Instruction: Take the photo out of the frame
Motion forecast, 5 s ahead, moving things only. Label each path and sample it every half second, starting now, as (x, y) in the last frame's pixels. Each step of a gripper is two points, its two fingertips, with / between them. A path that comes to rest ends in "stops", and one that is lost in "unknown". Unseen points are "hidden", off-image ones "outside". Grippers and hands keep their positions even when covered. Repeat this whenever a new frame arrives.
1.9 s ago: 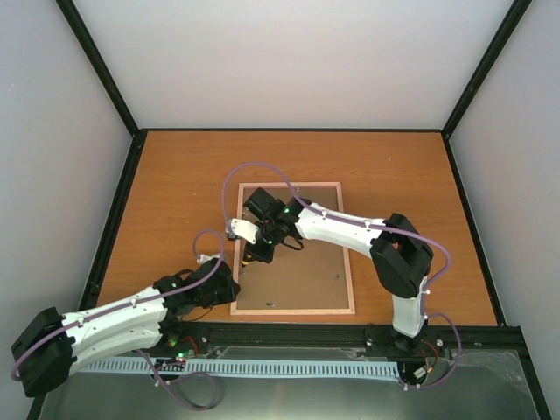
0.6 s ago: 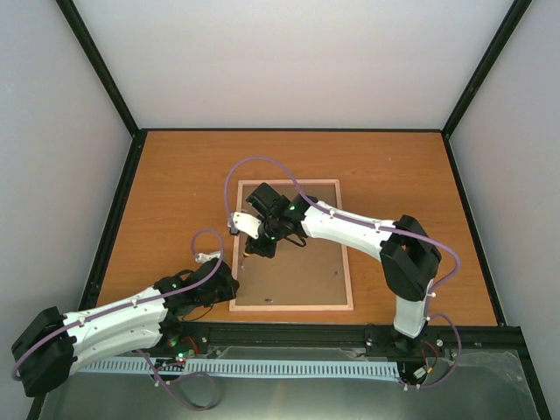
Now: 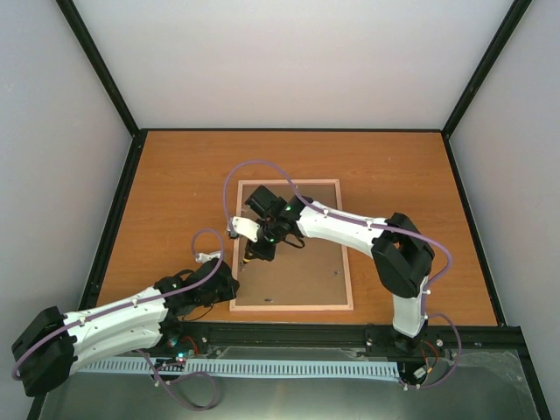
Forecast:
pink wooden picture frame: (290, 243) (290, 243) (291, 242) (296, 239) (300, 238) (300, 238) (301, 238) (309, 245) (314, 250) stops
brown backing board: (290, 243) (290, 243) (291, 242) (296, 239) (300, 238) (300, 238) (301, 238) (309, 245) (314, 250) stops
yellow screwdriver: (248, 257) (248, 255) (255, 247) (300, 220) (338, 225) (335, 261) (332, 269) (310, 235) (280, 210) (274, 207) (274, 205)
robot's left gripper: (232, 286)/(238, 285) (233, 286)/(238, 285) (233, 286)/(238, 285) (240, 284)/(246, 283) (244, 250)/(268, 249) (233, 196)/(252, 193) (239, 224)/(248, 223) (258, 233)/(263, 233) stops
robot's right gripper: (246, 257)/(247, 254) (247, 253)/(247, 250) (253, 246)/(254, 243) (288, 216)/(289, 213) (339, 227)/(340, 223) (334, 273)/(334, 269) (332, 272)/(332, 269) (311, 235)/(311, 231) (278, 210)/(279, 208) (271, 206)/(273, 204) (273, 203)/(275, 201)

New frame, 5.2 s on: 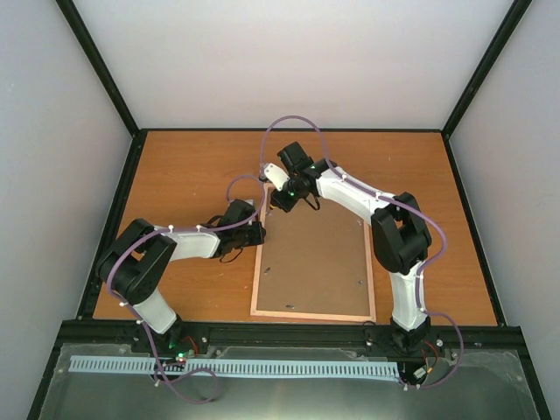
pink wooden picture frame: (314, 250) (313, 250) (312, 251) (310, 252) (309, 253) (311, 248) (311, 240) (312, 239) (321, 243) stops
brown backing board: (314, 250) (313, 250) (312, 251) (310, 252) (309, 253) (311, 248) (311, 240) (312, 239) (321, 243) stops
yellow screwdriver: (275, 204) (279, 198) (306, 204) (325, 253) (332, 294) (342, 302) (361, 283) (376, 256) (374, 228) (359, 186) (297, 198)
robot's left gripper: (260, 234)/(265, 233) (260, 234)/(265, 233) (258, 235)/(263, 235) (250, 237)/(260, 235) (263, 183)/(286, 182) (281, 181)/(300, 185) (265, 186)/(282, 190) (241, 220)/(257, 223) (246, 261)/(259, 262) (238, 265)/(252, 263) (240, 262)/(254, 261)
robot's right gripper: (273, 203)/(275, 201) (279, 196)/(281, 194) (303, 204)/(306, 201) (324, 261)/(324, 257) (335, 303)/(333, 300) (343, 304)/(342, 301) (358, 283)/(358, 279) (376, 255)/(377, 251) (374, 226)/(376, 222) (353, 183)/(355, 180) (294, 198)/(295, 195)

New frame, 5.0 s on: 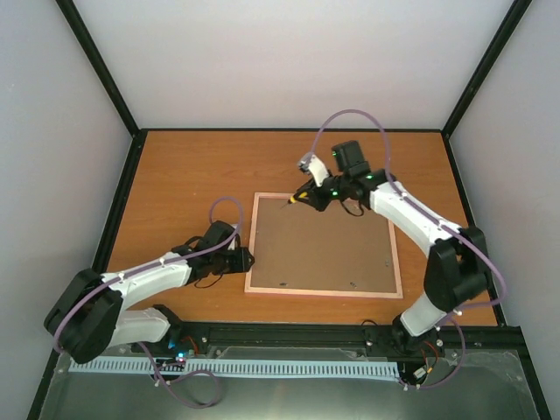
yellow screwdriver: (297, 198) (272, 212) (271, 216) (270, 220) (269, 220) (269, 218) (270, 215) (277, 209) (289, 231) (302, 256) (301, 260)
robot's left gripper: (240, 262)/(254, 261) (242, 262)/(254, 261) (246, 261)/(255, 260) (248, 259)/(254, 259) (249, 259)/(255, 258) (251, 258)/(255, 258) (251, 257)/(255, 257) (251, 257)/(255, 257) (247, 248)/(260, 249) (271, 220)/(279, 231) (282, 242)/(285, 256)
robot's right gripper: (294, 197)/(296, 195) (268, 210)/(270, 208) (267, 216)/(269, 214) (266, 221)/(268, 219) (265, 220)/(267, 217) (265, 218)/(267, 215) (267, 213)/(269, 210) (273, 204)/(275, 202) (300, 232)/(302, 229) (304, 255)/(304, 252) (303, 258)/(302, 255)

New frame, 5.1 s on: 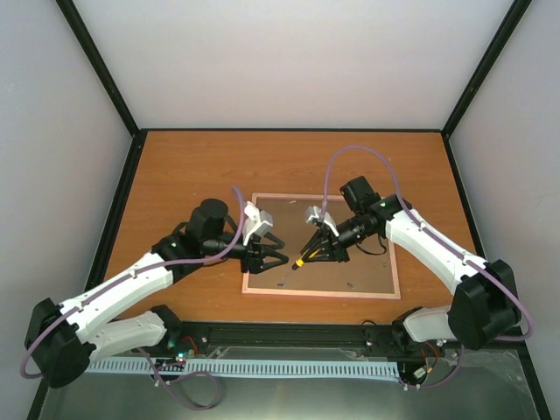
yellow screwdriver: (301, 261) (301, 261) (301, 261) (301, 259) (289, 238) (216, 211) (208, 227) stops
robot's left gripper: (284, 246)/(288, 260) (294, 259)/(297, 272) (302, 260)/(304, 267) (303, 261)/(304, 266) (284, 240)/(288, 244) (210, 214)/(216, 214) (203, 228)/(208, 228) (202, 232)/(211, 232) (202, 225)/(215, 224) (204, 201)/(220, 203) (207, 201)/(222, 203)
robot's right gripper: (303, 258)/(302, 255) (303, 258)/(303, 256) (303, 258)/(303, 256) (303, 258)/(303, 254) (317, 231)/(319, 217) (320, 239)/(323, 224) (319, 239)/(322, 225) (319, 239)/(321, 226) (322, 237)/(326, 224) (334, 292)/(333, 276) (337, 301)/(335, 287)

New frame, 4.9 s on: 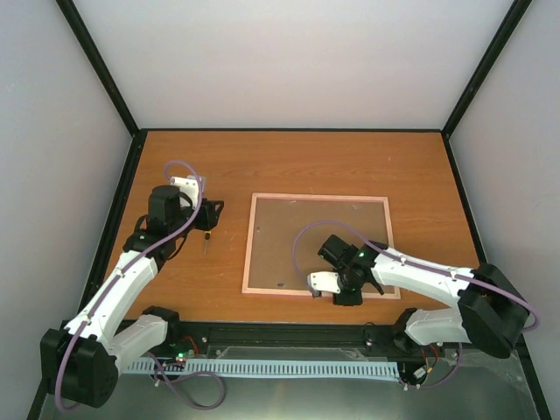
pink wooden picture frame: (320, 245) (320, 245) (319, 241) (327, 223) (327, 221) (325, 223) (324, 223) (325, 223) (325, 218) (320, 214) (322, 190)
brown backing board: (320, 245) (320, 245) (319, 241) (327, 222) (327, 220) (325, 222) (324, 222) (325, 222) (325, 218) (318, 217) hidden
robot's left gripper: (207, 201)/(222, 203) (209, 201)/(223, 204) (212, 202)/(225, 205) (257, 219)/(272, 234) (292, 263)/(300, 286) (309, 252)/(311, 275) (314, 251)/(312, 263) (316, 250)/(315, 257) (322, 239)/(321, 247) (333, 217)/(335, 225) (331, 183)/(336, 191)
robot's right gripper: (338, 303)/(336, 289) (335, 297)/(334, 287) (334, 291)/(334, 289) (340, 261)/(341, 258) (338, 258)/(338, 255) (335, 260)/(335, 257) (334, 261)/(334, 259) (334, 261)/(334, 258) (338, 231)/(344, 212) (361, 180)/(375, 164) (387, 159)/(405, 148)

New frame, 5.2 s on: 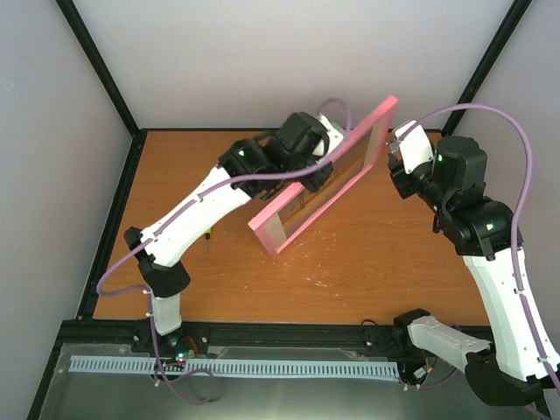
pink wooden picture frame: (322, 179) (292, 186) (303, 205) (312, 218) (314, 221) (311, 228) (311, 229) (314, 230) stops
brown backing board: hidden hidden hidden (280, 219) (280, 219) (280, 219) (283, 221) (292, 226) (303, 230) stops
sunset photo with white border: (323, 185) (293, 188) (302, 212) (309, 227) (311, 225) (309, 227) (310, 227) (313, 229) stops
yellow screwdriver: (208, 230) (208, 230) hidden hidden (161, 213) stops
robot's left gripper: (319, 158)/(326, 164) (283, 148)/(290, 149) (264, 182)/(270, 181) (267, 190)/(273, 188) (261, 208)/(269, 207) (244, 211)/(264, 210) (222, 210)/(244, 206) (235, 231)/(253, 228) (246, 253)/(263, 251) (241, 248)/(259, 246) (241, 250)/(258, 247)
robot's right gripper: (392, 155)/(409, 144) (381, 176)/(395, 168) (356, 213)/(365, 209) (355, 218)/(365, 213) (356, 222)/(367, 216) (356, 225)/(368, 219) (353, 232)/(369, 224) (353, 237)/(368, 229) (359, 230)/(374, 220) (329, 286)/(332, 265) (326, 300)/(326, 285)

